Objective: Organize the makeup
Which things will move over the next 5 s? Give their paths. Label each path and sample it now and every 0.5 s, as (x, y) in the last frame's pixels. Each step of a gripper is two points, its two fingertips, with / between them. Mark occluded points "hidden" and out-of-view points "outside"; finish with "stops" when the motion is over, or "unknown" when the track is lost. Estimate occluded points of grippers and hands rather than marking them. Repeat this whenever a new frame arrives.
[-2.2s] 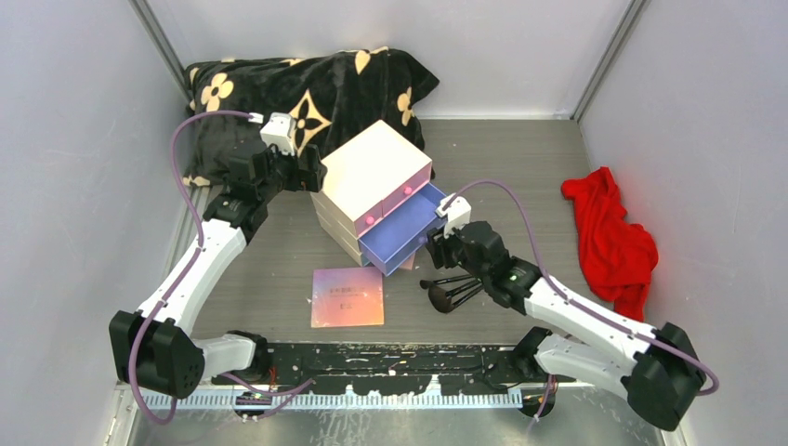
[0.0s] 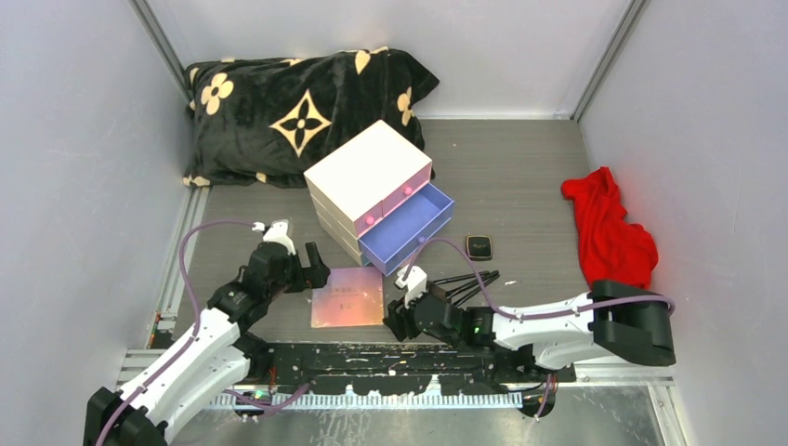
robot's left gripper: (295, 273)/(328, 269) (291, 279)/(324, 274) (297, 275)/(318, 272) (309, 276)/(310, 276) (308, 288)/(309, 288) (313, 284)/(314, 284) (314, 283)/(315, 283) (312, 282)/(313, 281) (308, 280)/(309, 280) (304, 279)/(305, 279) (317, 284)/(318, 284)
robot's right gripper: (384, 319)/(397, 307) (373, 319)/(387, 306) (375, 316)/(388, 303) (377, 316)/(390, 303) (378, 319)/(392, 305) (377, 324)/(395, 310) (371, 322)/(390, 308) (362, 325)/(380, 311) (354, 319)/(372, 302) (349, 299)/(351, 297) (345, 290)/(345, 290)

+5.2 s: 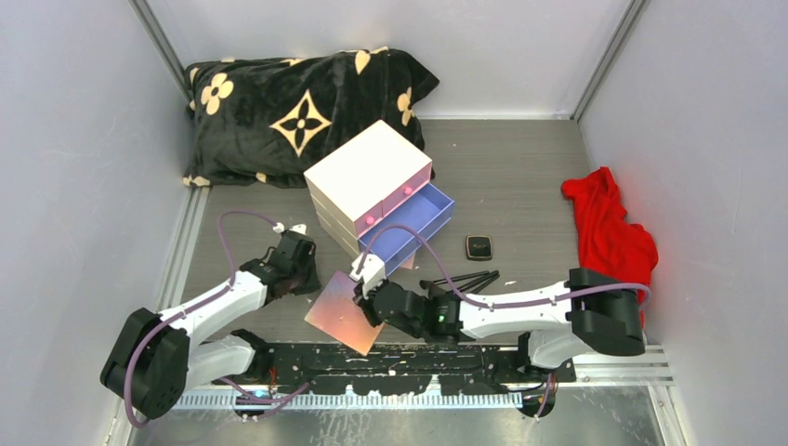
robot's left gripper: (317, 285)/(318, 284) (318, 284)/(319, 284) (315, 284)/(316, 284) (315, 283)/(316, 283) (315, 281)/(316, 281) (315, 281)/(316, 281) (314, 281)/(314, 281) (312, 280)/(313, 280) (312, 280)/(313, 280) (311, 278)/(314, 277) (308, 271)/(311, 271)
robot's right gripper: (355, 297)/(355, 297) (385, 307)/(402, 291) (391, 329)/(404, 316) (380, 326)/(392, 315) (373, 299)/(388, 289) (364, 317)/(375, 306) (347, 349)/(354, 336) (347, 347)/(356, 334) (361, 325)/(372, 314) (384, 317)/(397, 307) (386, 329)/(399, 319)

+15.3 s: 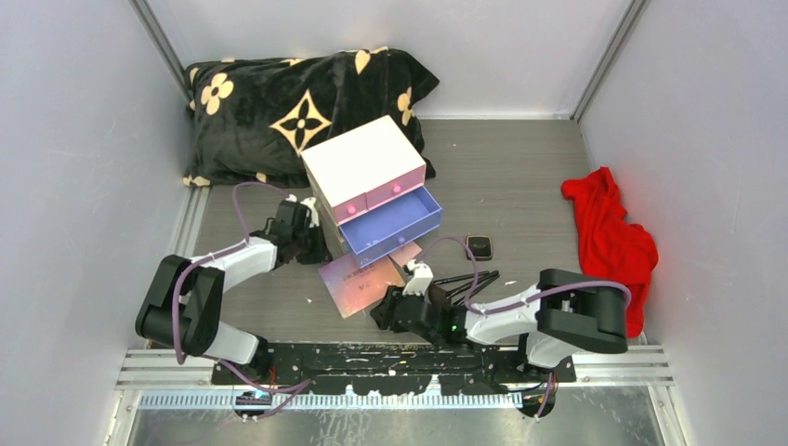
pink gradient makeup palette: (361, 281) (362, 282) (363, 283) (364, 285) (365, 286) (366, 287) (368, 288) (369, 290) stops
robot's left gripper: (330, 258)/(331, 258) (332, 265)/(333, 265) (339, 275)/(341, 275) (333, 272)/(335, 272) (343, 265)/(344, 265) (340, 265)/(341, 265) (340, 268)/(341, 268) stops
robot's right gripper: (372, 311)/(386, 310) (361, 308)/(375, 309) (381, 295)/(396, 296) (392, 301)/(407, 302) (382, 302)/(396, 305) (372, 303)/(386, 304) (385, 298)/(393, 298) (383, 281)/(383, 281) (380, 311)/(394, 311) (367, 322)/(380, 324) (360, 328)/(373, 330)

